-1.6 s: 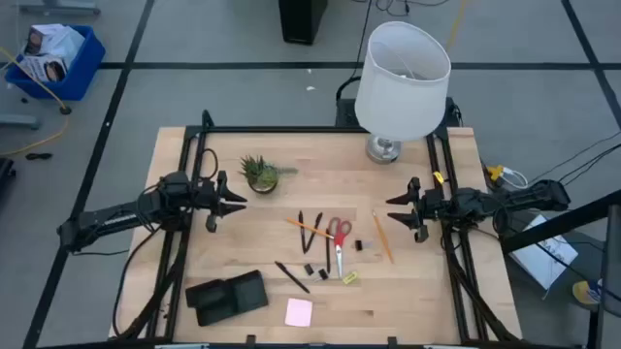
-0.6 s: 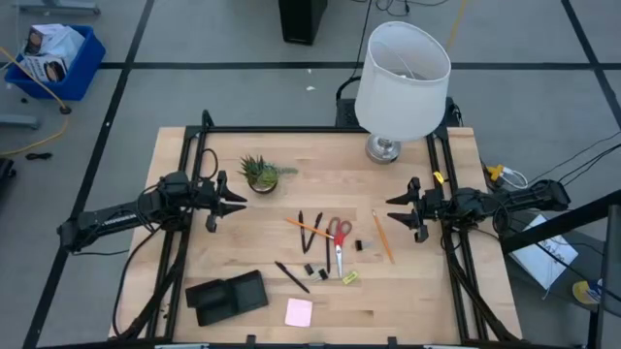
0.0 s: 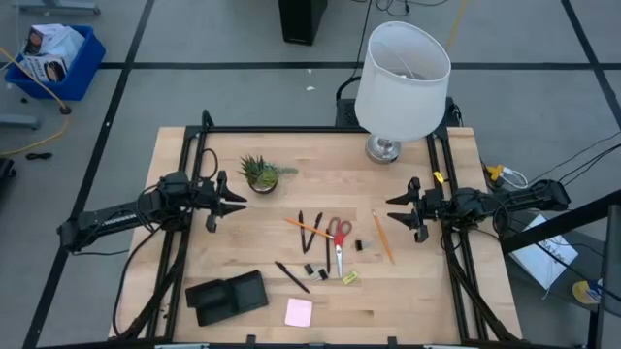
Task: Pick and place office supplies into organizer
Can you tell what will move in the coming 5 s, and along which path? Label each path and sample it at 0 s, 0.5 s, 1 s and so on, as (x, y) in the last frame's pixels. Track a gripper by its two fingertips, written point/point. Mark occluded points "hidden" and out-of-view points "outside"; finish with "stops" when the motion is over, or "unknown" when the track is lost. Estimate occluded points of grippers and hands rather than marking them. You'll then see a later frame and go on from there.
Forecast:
robot's left gripper: (247, 201)/(246, 207) (247, 201)/(246, 207) (247, 201)/(246, 207) (246, 185)/(247, 191) (245, 184)/(244, 188) (246, 192)/(244, 196) stops
robot's right gripper: (385, 216)/(384, 205) (385, 216)/(384, 205) (388, 213)/(386, 203) (396, 231)/(390, 221) (378, 215)/(377, 206) (336, 246)/(336, 234) (315, 244)/(316, 233) (319, 241)/(321, 230) (320, 237)/(322, 227) (320, 236)/(322, 230) (323, 234)/(324, 233)

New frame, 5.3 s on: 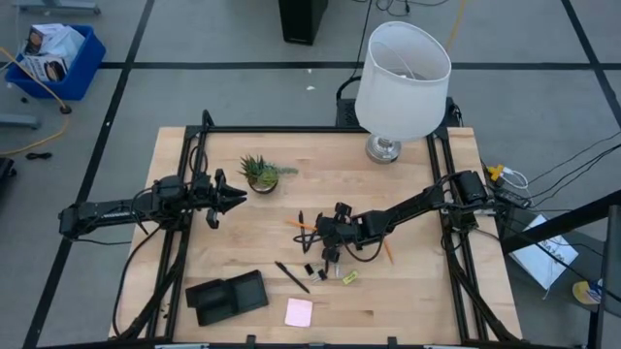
orange pencil: (312, 229) (295, 221) (281, 209) (277, 201) (284, 223) (283, 237) (284, 249) (277, 256) (274, 257) (269, 255) (268, 254)
robot's left gripper: (247, 193)/(247, 198) (248, 196)/(247, 202) (243, 214)/(242, 221) (237, 215)/(236, 222) (233, 217)/(229, 222) (233, 209)/(229, 213) (245, 218)/(243, 219) (251, 228)/(249, 228) (257, 229)/(256, 229) (266, 232)/(265, 232) (278, 241)/(278, 241)
robot's right gripper: (320, 232)/(321, 230) (305, 231)/(305, 229) (293, 215)/(294, 214) (289, 209)/(290, 208) (293, 226)/(293, 224) (297, 232)/(297, 230) (294, 235)/(293, 234) (288, 235)/(287, 234) (283, 235)/(283, 234) (279, 235)/(278, 234) (278, 232)/(278, 231)

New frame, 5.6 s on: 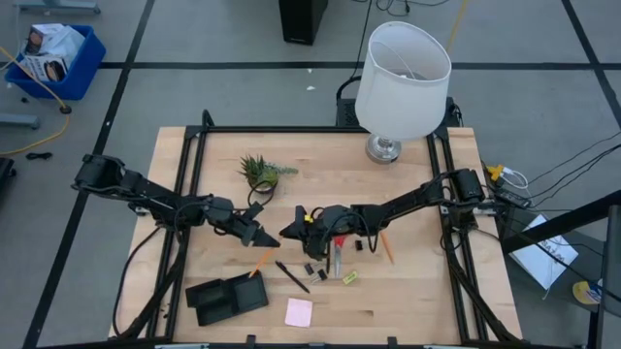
orange pencil: (267, 254) (264, 259) (262, 265) (241, 274) (219, 286) hidden hidden hidden hidden (214, 294) (214, 294)
robot's left gripper: (280, 246)/(280, 246) (279, 249)/(278, 250) (272, 261)/(271, 262) (249, 276)/(248, 277) (217, 297)/(215, 298) (224, 288)/(223, 290) (211, 295)/(209, 296) (202, 290)/(201, 292) (203, 291)/(199, 295) (211, 284)/(202, 293) (235, 236)/(234, 244)
robot's right gripper: (280, 233)/(279, 232) (280, 225)/(279, 222) (288, 213)/(288, 207) (287, 223)/(289, 216) (288, 222)/(289, 215) (288, 220)/(289, 214) (287, 219)/(289, 213) (287, 220)/(289, 213) (288, 220)/(290, 213) (287, 220)/(289, 213) (291, 224)/(294, 217)

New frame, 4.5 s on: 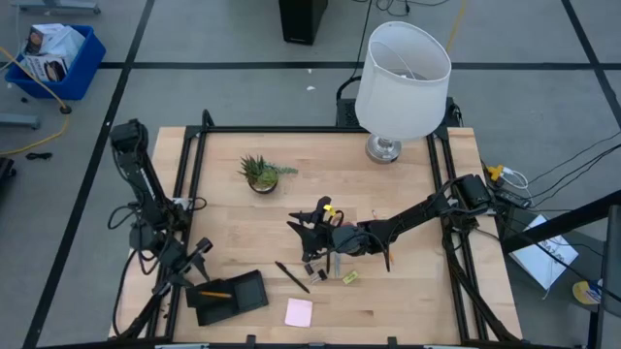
red-handled scissors: (340, 241) (340, 241) (340, 241) (340, 241) (340, 241) (340, 241) (338, 241) (336, 241) (328, 238) (317, 238) (304, 243)
robot's left gripper: (211, 284)/(202, 293) (235, 236)/(234, 244) (245, 223)/(245, 230) (260, 216)/(261, 223) (261, 217)/(261, 223) (260, 217)/(261, 223) (260, 217)/(261, 224) (260, 217)/(261, 224) (260, 217)/(261, 223) (261, 223)/(260, 229) (249, 217)/(248, 224)
robot's right gripper: (287, 220)/(289, 213) (291, 224)/(294, 217) (313, 228)/(316, 222) (342, 215)/(346, 210) (349, 222)/(353, 217) (349, 223)/(353, 219) (349, 228)/(353, 224) (350, 228)/(350, 227) (343, 223)/(343, 222) (325, 211)/(326, 210) (307, 221)/(307, 219)

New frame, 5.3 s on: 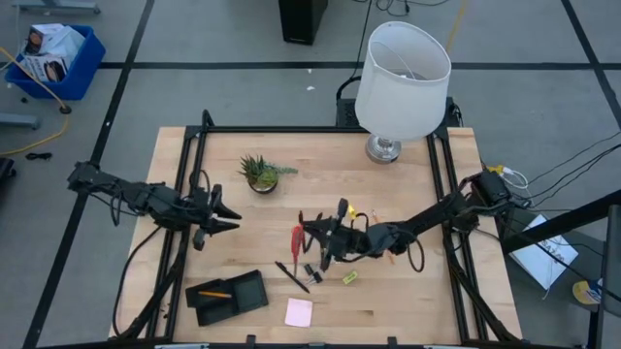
red-handled scissors: (296, 246) (264, 254) (269, 229) (271, 211) (272, 206) (271, 207) (269, 212) (262, 219) (239, 235) (215, 254) (196, 275)
robot's left gripper: (242, 219)/(240, 227) (238, 222)/(235, 230) (242, 219)/(239, 227) (255, 202)/(255, 209) (263, 203)/(264, 211) (267, 202)/(268, 210) (267, 207)/(267, 210) (259, 220)/(259, 222) (235, 231)/(234, 234) (203, 249)/(201, 251) (182, 273)/(179, 275)
robot's right gripper: (300, 224)/(301, 223) (267, 236)/(267, 235) (272, 212)/(272, 211) (277, 195)/(278, 194) (278, 191)/(278, 190) (276, 196)/(276, 195) (276, 199)/(276, 197) (281, 207)/(282, 202) (295, 197)/(297, 193) (303, 188)/(305, 184) (307, 183)/(308, 180)

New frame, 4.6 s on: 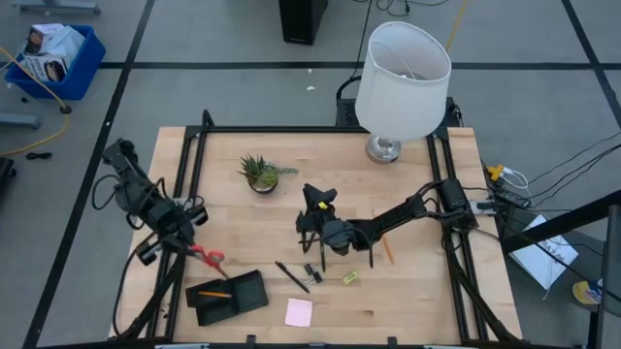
red-handled scissors: (210, 260) (192, 278) (190, 283) (197, 286) (203, 289) (217, 289) (218, 295) stops
robot's left gripper: (198, 254)/(195, 256) (182, 275)/(179, 277) (178, 278)/(175, 280) (182, 277)/(178, 280) (196, 286)/(191, 290) (208, 283)/(200, 291) (208, 282)/(192, 295) (215, 273)/(203, 287) (219, 266)/(209, 280) (215, 273)/(203, 285) (222, 285)/(213, 294)
robot's right gripper: (305, 187)/(307, 183) (305, 184)/(307, 181) (304, 185)/(306, 181) (304, 185)/(306, 181) (304, 185)/(306, 181) (304, 185)/(306, 181) (304, 185)/(306, 181) (279, 230)/(281, 223) (270, 262)/(270, 261) (273, 254)/(273, 254) (280, 245)/(280, 245)

